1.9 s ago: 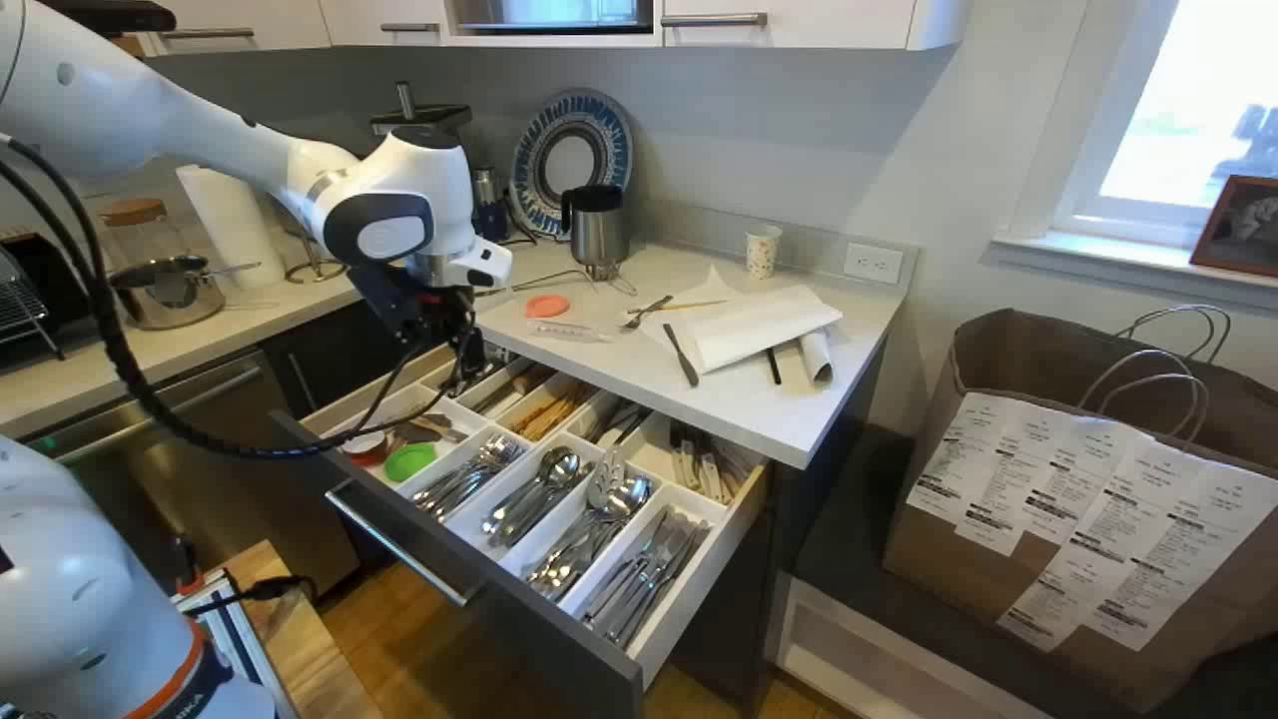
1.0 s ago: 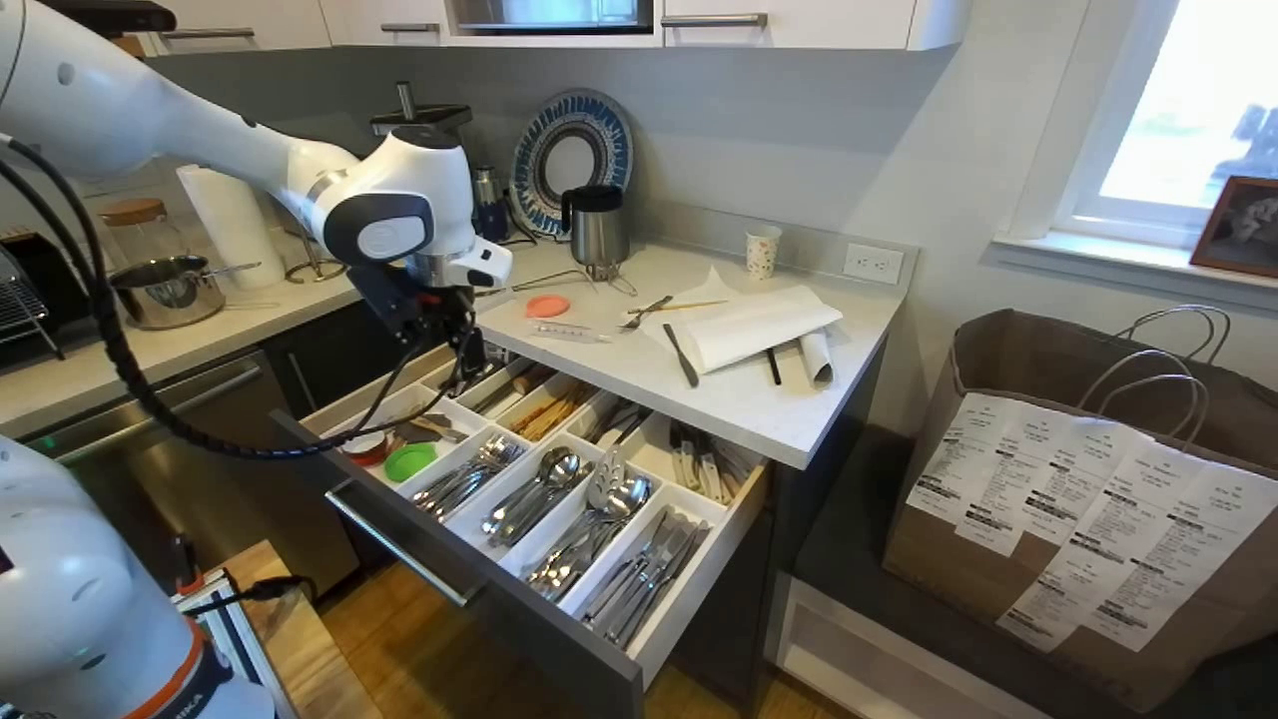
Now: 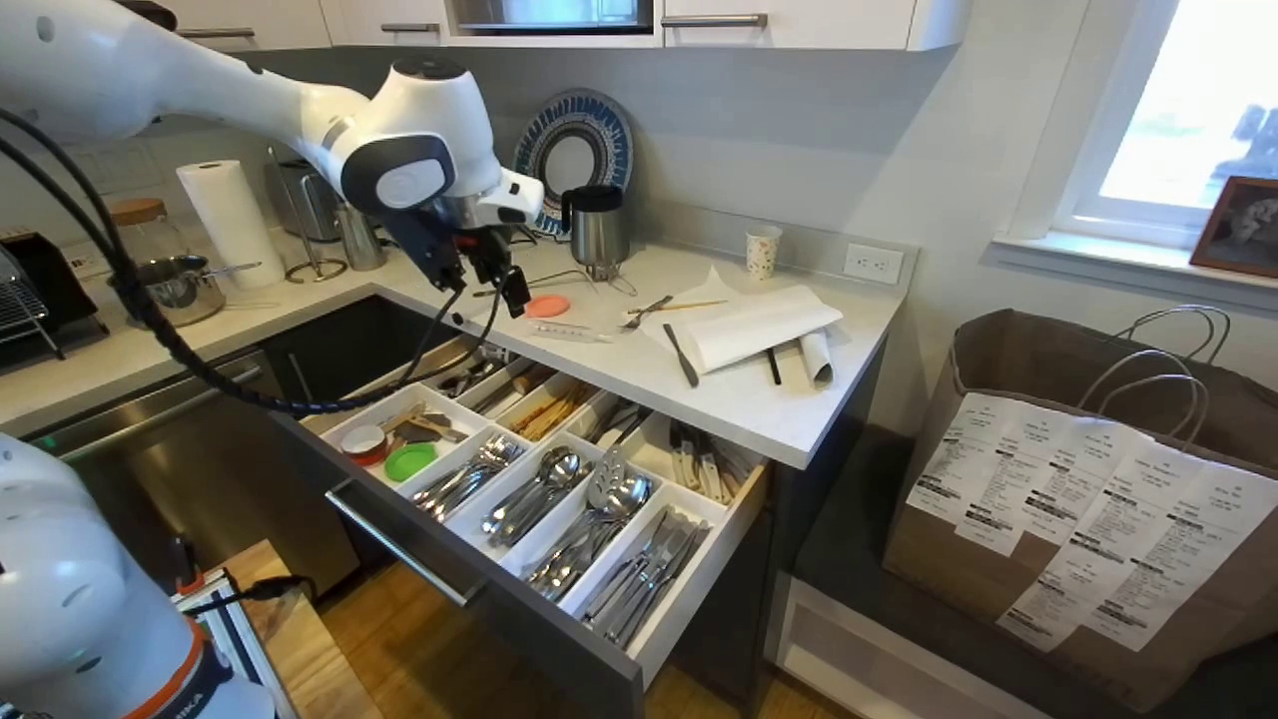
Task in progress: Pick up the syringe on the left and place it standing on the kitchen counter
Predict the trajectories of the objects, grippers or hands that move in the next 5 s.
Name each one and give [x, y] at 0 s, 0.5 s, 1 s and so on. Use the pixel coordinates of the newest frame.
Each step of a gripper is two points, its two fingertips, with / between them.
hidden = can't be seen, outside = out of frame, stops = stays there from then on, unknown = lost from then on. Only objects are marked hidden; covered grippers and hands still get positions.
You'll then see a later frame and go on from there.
gripper: [518, 316]/[488, 285] [523, 286]/[503, 252] [499, 286]/[482, 257] [465, 292]/[444, 271] [445, 282]/[420, 265] [452, 281]/[429, 264] [479, 286]/[459, 270] [483, 301]/[461, 287] [486, 301]/[463, 289] [494, 304]/[472, 293] [493, 306]/[479, 300]

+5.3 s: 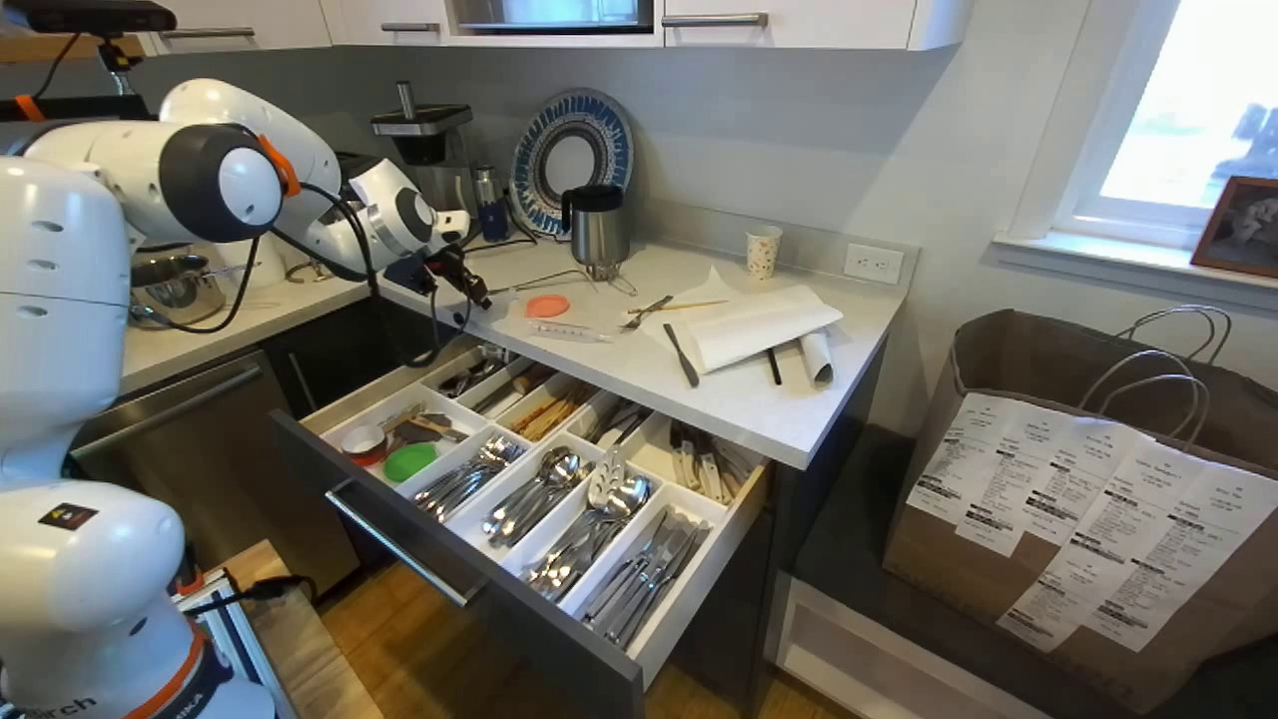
clear plastic syringe with black seal: [483, 310] [468, 286] [447, 245] [437, 227] [433, 226] [433, 229] [441, 237] [452, 244] [458, 249] [470, 264] [482, 278]
gripper: [489, 306]/[483, 303] [477, 291]/[471, 288] [452, 247]/[448, 242] [448, 240]/[445, 234] [444, 235]/[442, 228] [436, 221]/[436, 214] [446, 232]/[448, 226] [458, 243]/[461, 238] [456, 240]/[460, 235] [475, 265]/[480, 260] [485, 280]/[491, 276]

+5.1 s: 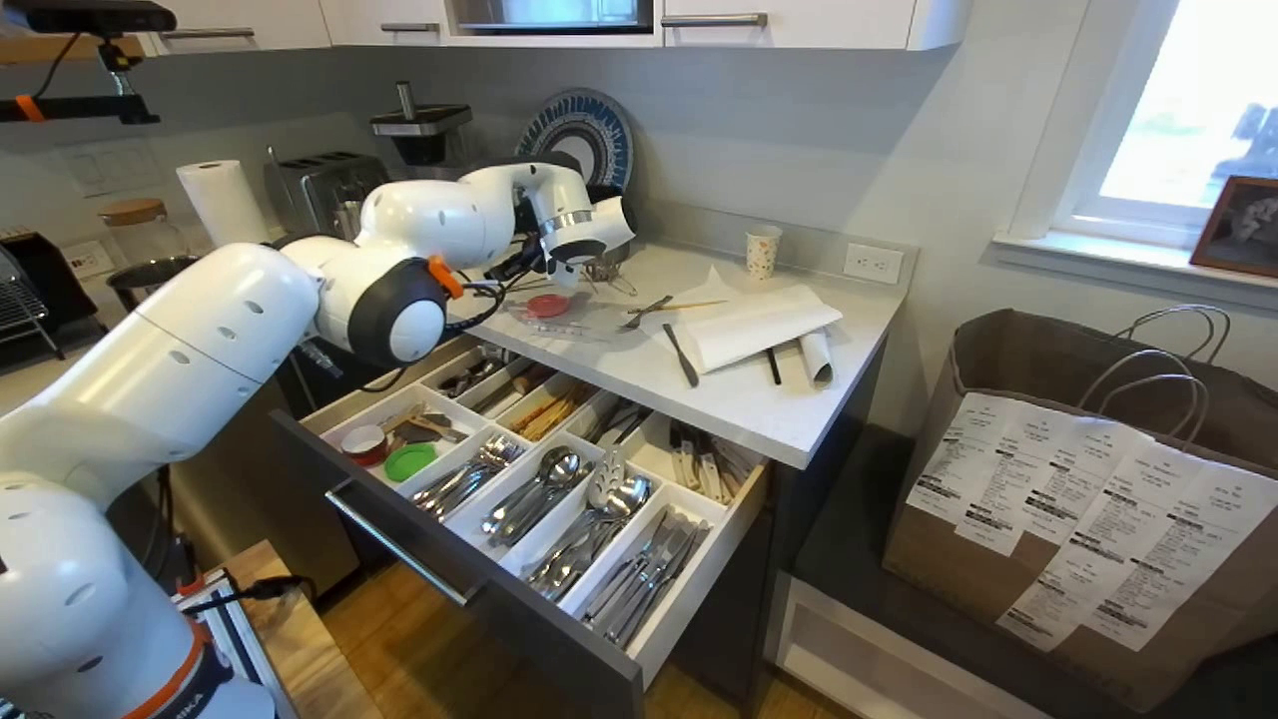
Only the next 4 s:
gripper: [487, 281]/[492, 277] [492, 282]/[497, 279] [490, 287]/[495, 283] [488, 289]/[503, 279] [494, 287]/[515, 271] [512, 280]/[532, 263] [532, 285]/[553, 268] [544, 288]/[558, 268] [537, 246]/[548, 226]

